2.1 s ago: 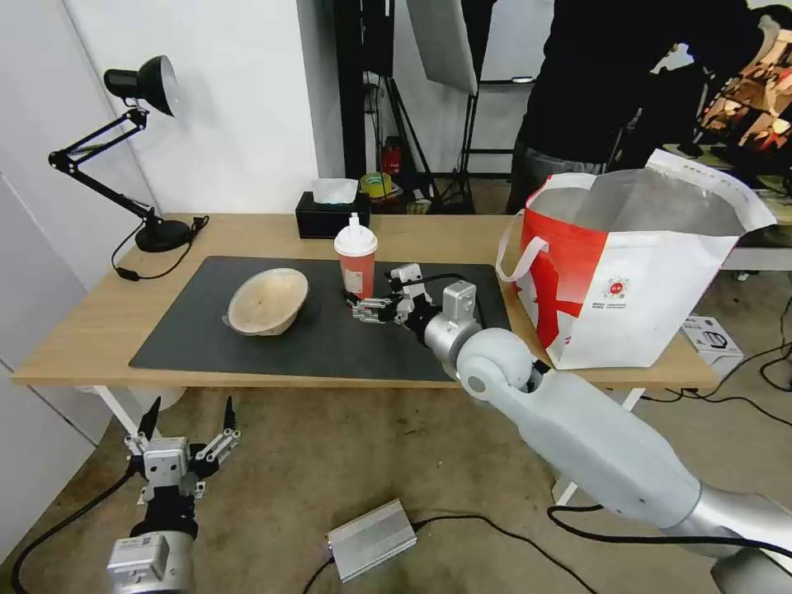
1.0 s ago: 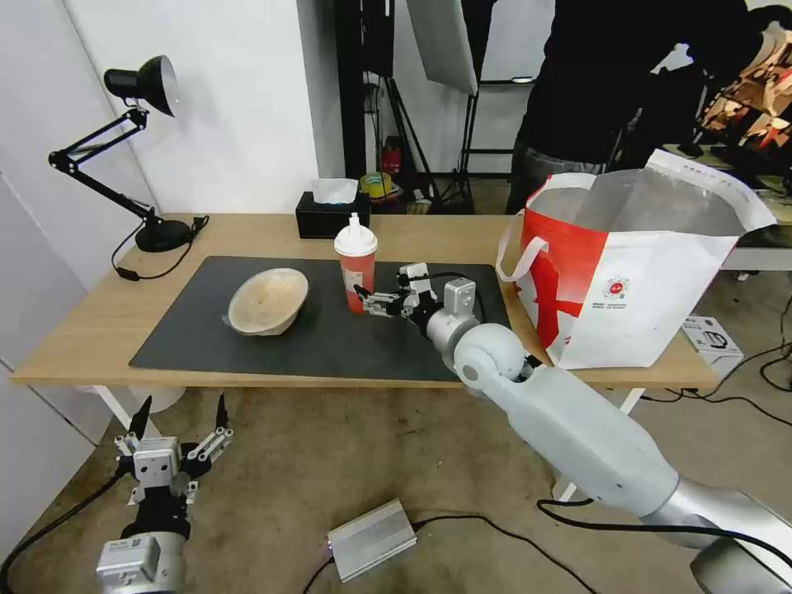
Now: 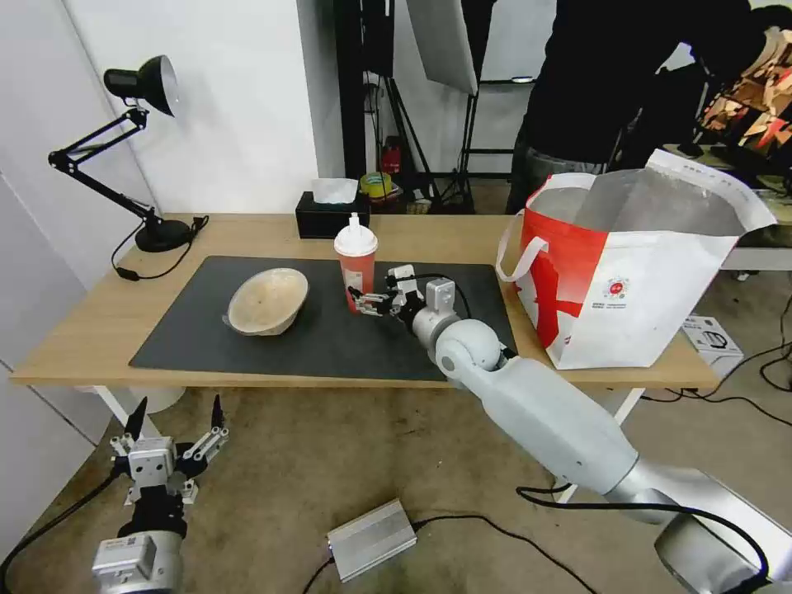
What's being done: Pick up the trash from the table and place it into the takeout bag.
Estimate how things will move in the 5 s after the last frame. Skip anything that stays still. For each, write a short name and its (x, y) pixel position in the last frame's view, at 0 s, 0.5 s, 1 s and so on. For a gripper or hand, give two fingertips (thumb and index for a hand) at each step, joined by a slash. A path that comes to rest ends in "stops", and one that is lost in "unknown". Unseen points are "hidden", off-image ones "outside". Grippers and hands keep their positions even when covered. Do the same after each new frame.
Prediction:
red cup with white lid: (358, 266) (358, 266) (358, 266) (358, 266) (358, 266) (358, 266) (358, 266) (358, 266) (359, 265) (364, 263) (368, 233)
robot's right gripper: (391, 277)/(350, 289) (386, 276)/(346, 287) (383, 278)/(343, 289) (379, 281)/(340, 293) (380, 279)/(342, 290) (375, 274)/(336, 285) (370, 272)/(332, 283) (363, 272)/(336, 279) (355, 275)/(347, 277) (360, 276)/(356, 277) (359, 252)/(355, 253)

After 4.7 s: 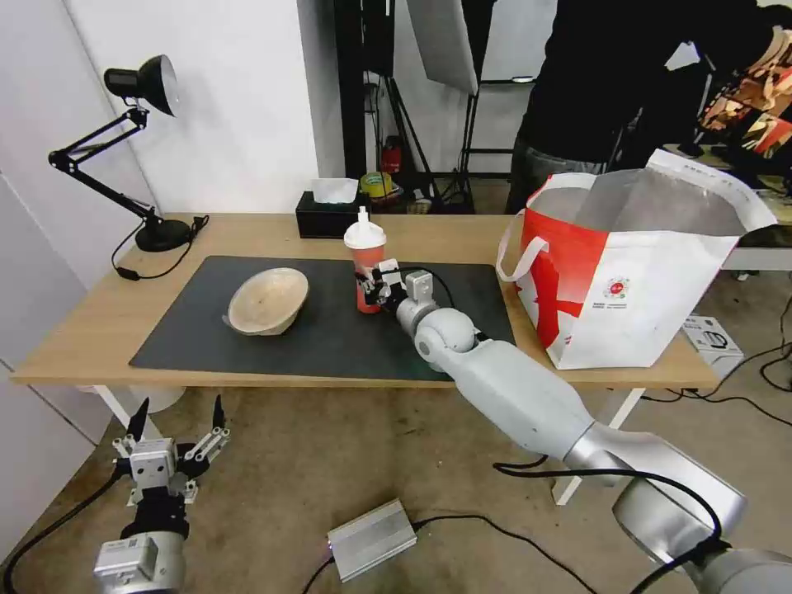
red cup with white lid: (366, 262) (369, 214) (415, 131) (499, 64) (593, 76) (636, 129) (645, 167) (625, 187) (610, 198) hidden hidden
robot's left gripper: (144, 404)/(219, 398) (142, 402)/(218, 397) (144, 399)/(220, 394) (152, 396)/(228, 392) (160, 394)/(234, 391) stops
robot's right gripper: (362, 272)/(358, 273) (359, 227)/(355, 229) (410, 142)/(405, 145) (498, 84)/(493, 88) (587, 105)/(583, 109) (626, 156)/(622, 160) (637, 187)/(633, 190) (624, 205)/(621, 209) (627, 197)/(605, 224) (638, 170)/(602, 213) (655, 75)/(600, 122)

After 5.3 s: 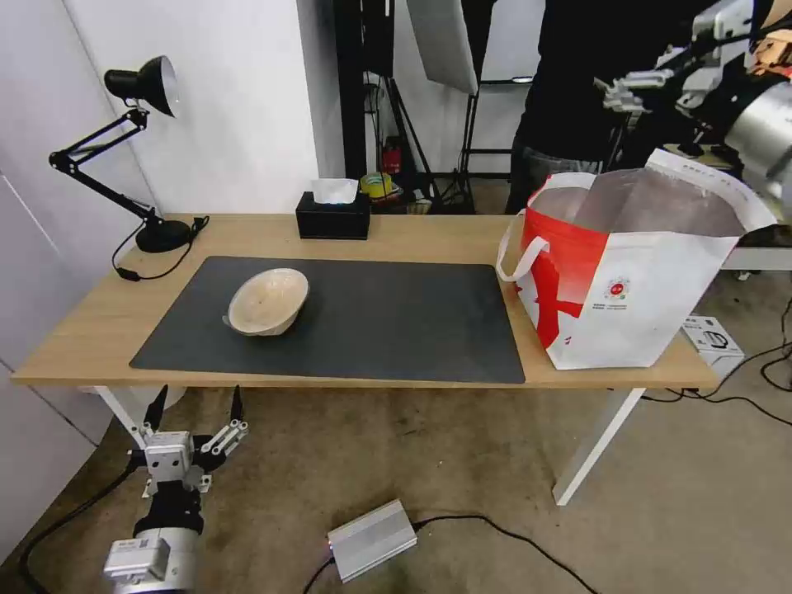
human hand on the right: outside outside outside outside outside (760, 30)/(776, 43) (756, 37)/(772, 52) (753, 45)/(768, 60) stops
robot's left gripper: (164, 392)/(239, 389) (160, 395)/(235, 392) (149, 402)/(226, 398) (150, 404)/(226, 400) (156, 406)/(231, 402) (163, 408)/(237, 405) (166, 410)/(239, 407) (166, 409)/(239, 406) (161, 405)/(235, 402) (144, 383)/(225, 383) (119, 340)/(210, 357)
robot's right gripper: (653, 21)/(584, 63) (711, 12)/(623, 51) (729, 95)/(636, 128) (695, 200)/(607, 217) (639, 296)/(562, 307) (626, 343)/(554, 349) (626, 378)/(557, 380) (615, 400)/(549, 400) (619, 400)/(553, 400) (624, 394)/(557, 394) (607, 384)/(543, 387)

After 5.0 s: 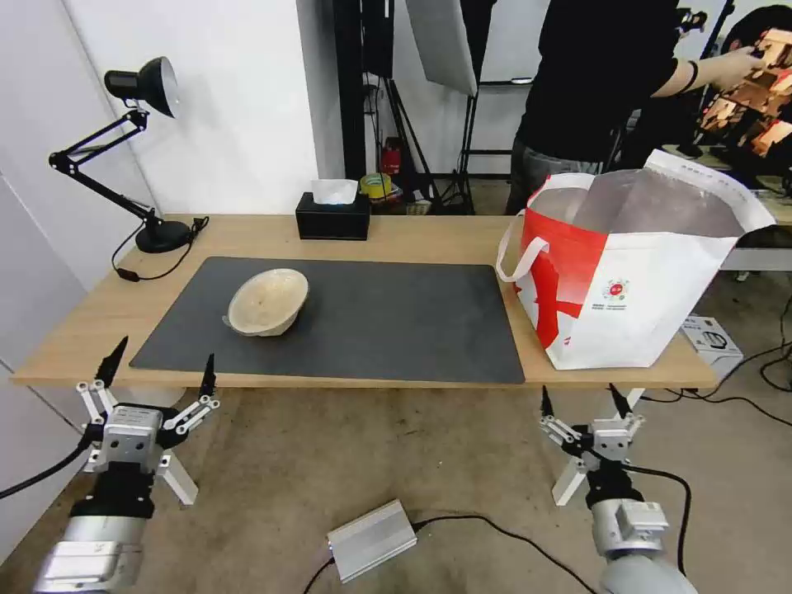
robot's left gripper: (119, 340)/(210, 357) (166, 316)/(240, 355) (210, 322)/(265, 368) (214, 314)/(263, 360) (220, 315)/(264, 358) (216, 313)/(257, 355) (209, 301)/(248, 341) (210, 296)/(249, 337) (216, 292)/(256, 333) (228, 291)/(266, 332) (242, 297)/(279, 337)

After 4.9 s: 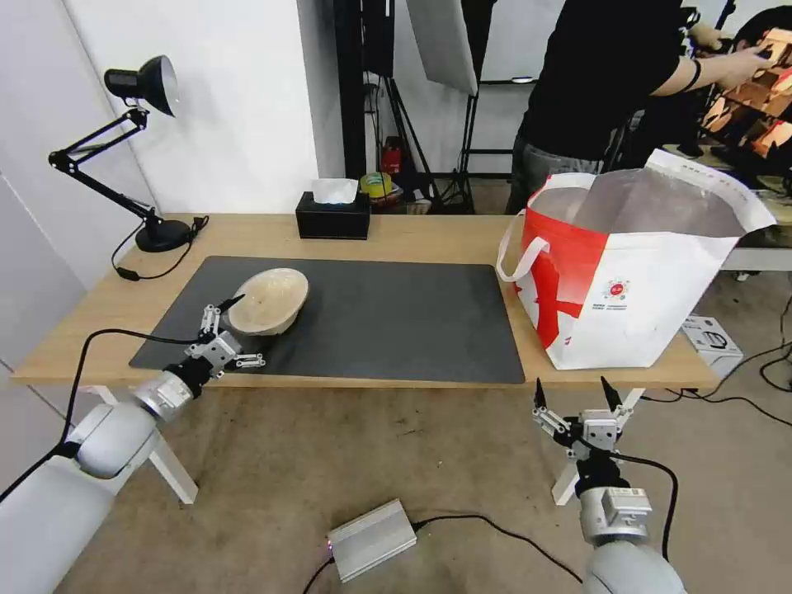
beige takeout bowl: (267, 302) (267, 302) (267, 302) (267, 301) (261, 299) (254, 295) (266, 256) (292, 211) (356, 175) (432, 153) (509, 150)
robot's left gripper: (241, 297)/(278, 337) (239, 300)/(275, 339) (237, 298)/(272, 335) (252, 294)/(280, 326) (265, 300)/(276, 312) (270, 308)/(270, 308) (272, 279)/(272, 279) (305, 228)/(305, 228) (371, 197)/(371, 197) (444, 177)/(444, 177) (521, 183)/(521, 183)
robot's right gripper: (604, 381)/(540, 382) (605, 382)/(541, 383) (603, 383)/(539, 384) (602, 386)/(538, 387) (601, 387)/(537, 387) (601, 385)/(537, 385) (599, 380)/(535, 380) (591, 377)/(528, 378) (583, 376)/(519, 378) (575, 375)/(513, 378) (580, 379)/(516, 381)

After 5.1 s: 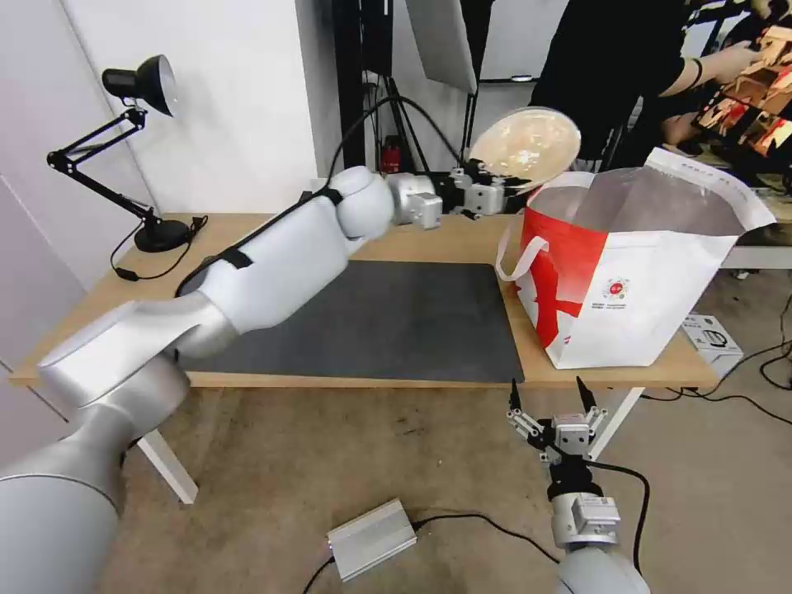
beige takeout bowl: (525, 150) (552, 162) (579, 174) (599, 180) (604, 177) (604, 177) hidden hidden hidden hidden hidden
robot's left gripper: (532, 182)/(532, 183) (559, 194)/(559, 194) (581, 213)/(581, 213) (601, 218)/(601, 218) (601, 211)/(601, 212) (607, 204)/(602, 216) (624, 180)/(604, 228) (632, 151)/(607, 217) (594, 48)/(590, 129) outside/(485, 32) outside/(401, 19)

